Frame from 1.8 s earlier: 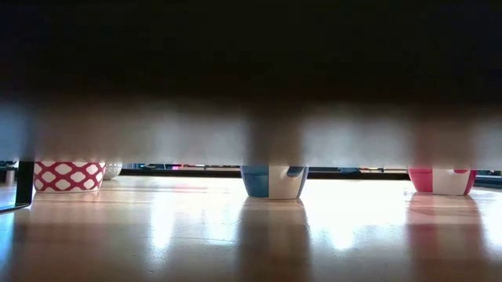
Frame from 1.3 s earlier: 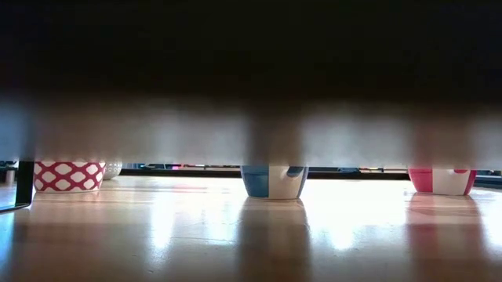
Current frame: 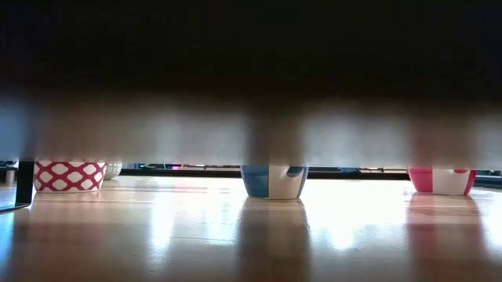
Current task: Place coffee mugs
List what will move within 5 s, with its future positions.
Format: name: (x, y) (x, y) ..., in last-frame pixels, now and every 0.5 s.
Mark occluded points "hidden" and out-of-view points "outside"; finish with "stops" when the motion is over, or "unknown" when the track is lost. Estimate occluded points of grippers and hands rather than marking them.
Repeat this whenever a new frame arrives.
red and white patterned mug: (70, 163) (70, 163) (70, 163) (68, 159) (89, 141) hidden hidden hidden hidden hidden hidden

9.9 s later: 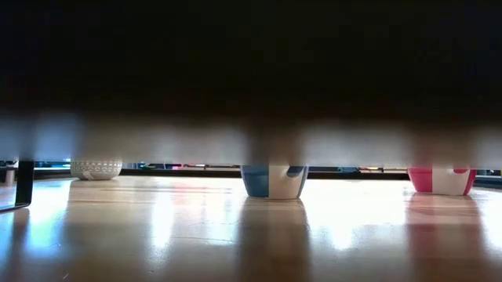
blue and white mug: (275, 166) (275, 166) (275, 166) (275, 166) (275, 166) (275, 166) (267, 155) hidden hidden hidden hidden

